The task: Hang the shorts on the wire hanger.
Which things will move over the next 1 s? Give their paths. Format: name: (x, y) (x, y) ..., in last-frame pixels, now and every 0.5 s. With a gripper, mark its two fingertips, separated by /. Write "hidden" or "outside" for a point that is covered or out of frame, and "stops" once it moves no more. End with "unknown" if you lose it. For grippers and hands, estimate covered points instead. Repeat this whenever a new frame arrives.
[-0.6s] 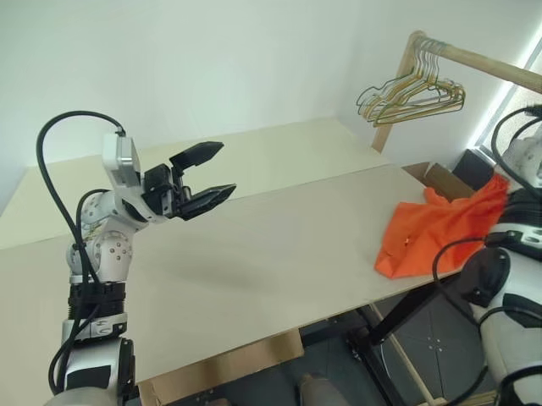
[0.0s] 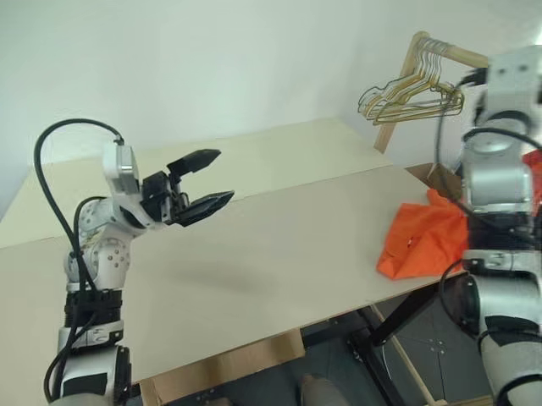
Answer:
left gripper: (221, 151)/(235, 192) (170, 189)/(193, 220) (154, 218)/(180, 245)
right gripper: (462, 81)/(521, 74) (330, 155)/(396, 134) (313, 206)/(334, 177)

